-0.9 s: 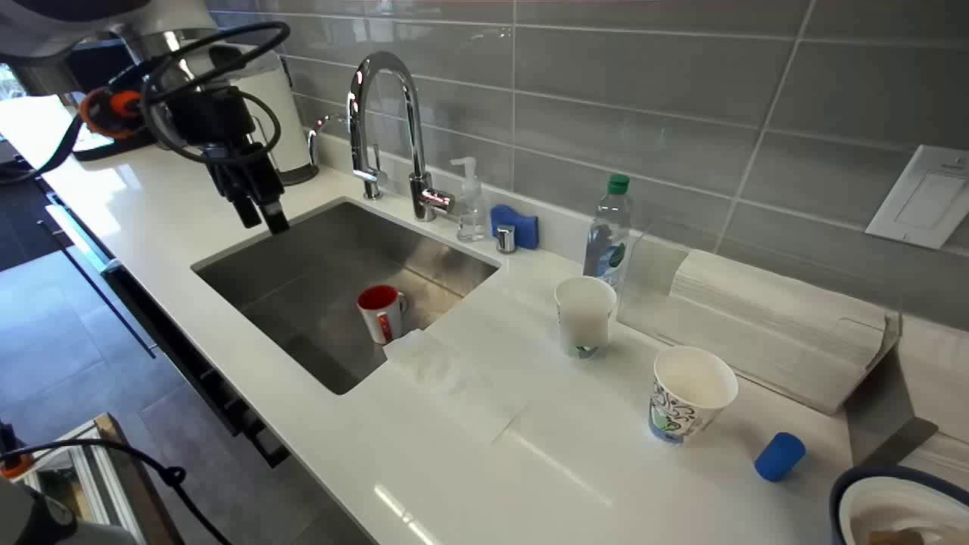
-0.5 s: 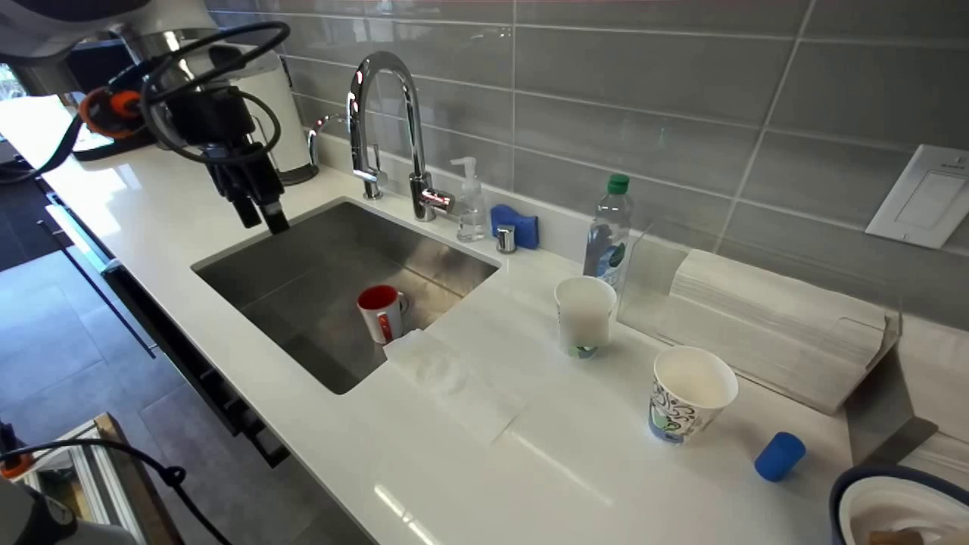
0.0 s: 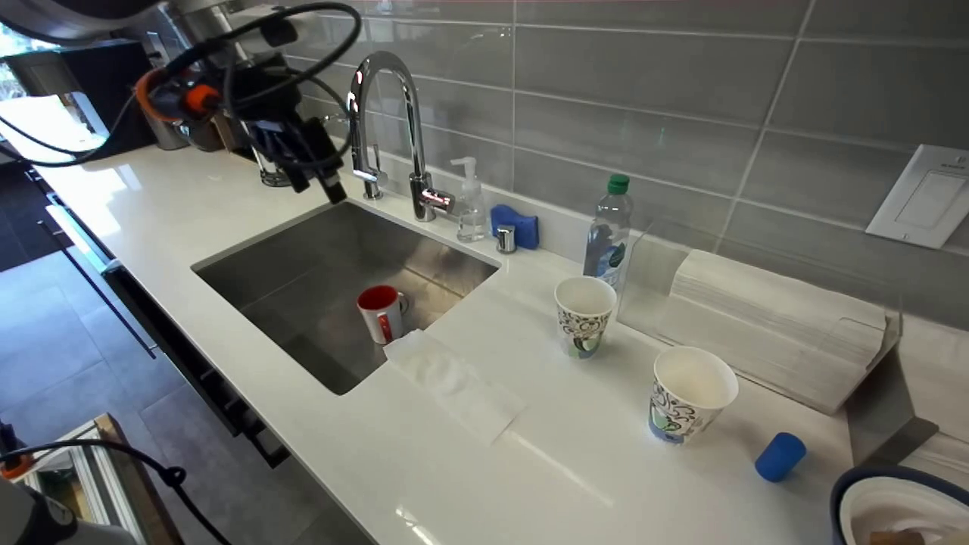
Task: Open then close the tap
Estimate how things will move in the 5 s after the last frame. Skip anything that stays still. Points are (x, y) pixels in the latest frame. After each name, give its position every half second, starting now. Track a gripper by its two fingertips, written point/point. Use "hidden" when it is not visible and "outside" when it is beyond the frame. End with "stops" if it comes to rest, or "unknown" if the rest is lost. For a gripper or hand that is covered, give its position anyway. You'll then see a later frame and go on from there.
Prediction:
gripper: (339, 200)/(306, 191) (425, 204)/(382, 179) (450, 217)/(415, 189) (455, 219)/(422, 195) (457, 217)/(424, 193) (447, 218)/(415, 196) (453, 214)/(427, 197) (449, 214)/(430, 201) (449, 218)/(428, 200) (445, 220)/(424, 197) (440, 220)/(428, 206)

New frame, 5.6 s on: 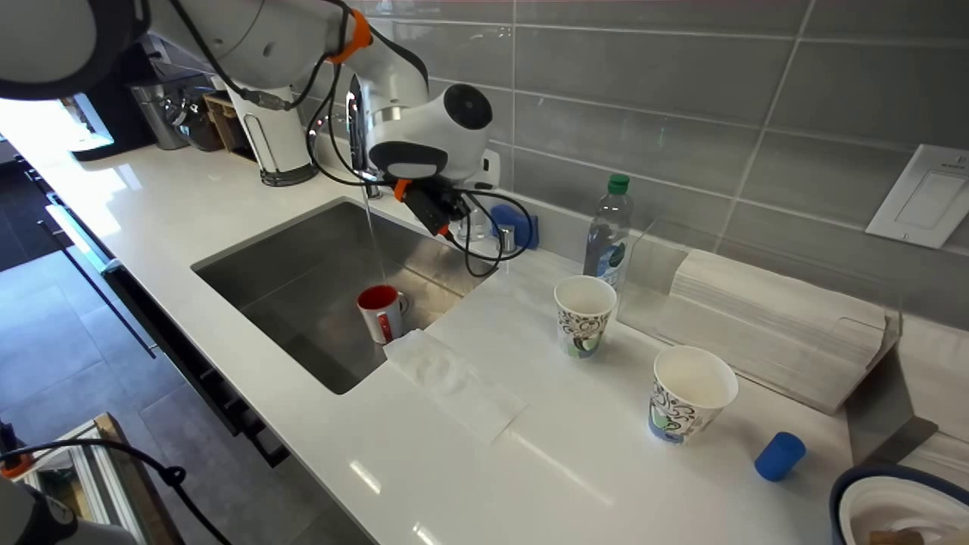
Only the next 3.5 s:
gripper: (444, 218)/(431, 204) (448, 214)/(427, 191) (436, 206)/(426, 197) (434, 199)/(428, 193) (443, 206)/(421, 184) (440, 213)/(407, 186) (406, 193)/(363, 168) (371, 165)/(319, 153)

